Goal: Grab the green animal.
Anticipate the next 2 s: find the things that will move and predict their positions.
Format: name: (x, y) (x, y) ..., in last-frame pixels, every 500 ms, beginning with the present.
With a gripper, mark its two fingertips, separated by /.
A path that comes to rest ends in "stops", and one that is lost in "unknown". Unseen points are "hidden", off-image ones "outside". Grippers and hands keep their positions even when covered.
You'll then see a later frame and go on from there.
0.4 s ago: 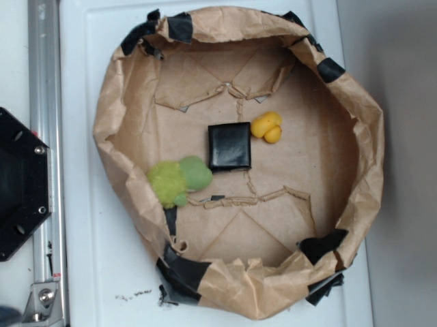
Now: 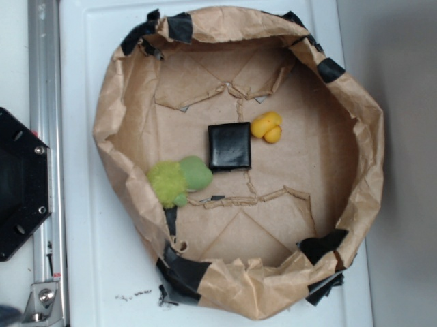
green plush animal: (179, 180) (179, 180) (179, 180) (187, 176) (192, 173)
black robot gripper: outside (222, 160)/(205, 102) (201, 181)/(193, 123) (188, 186)/(185, 141) (204, 171)/(204, 134)

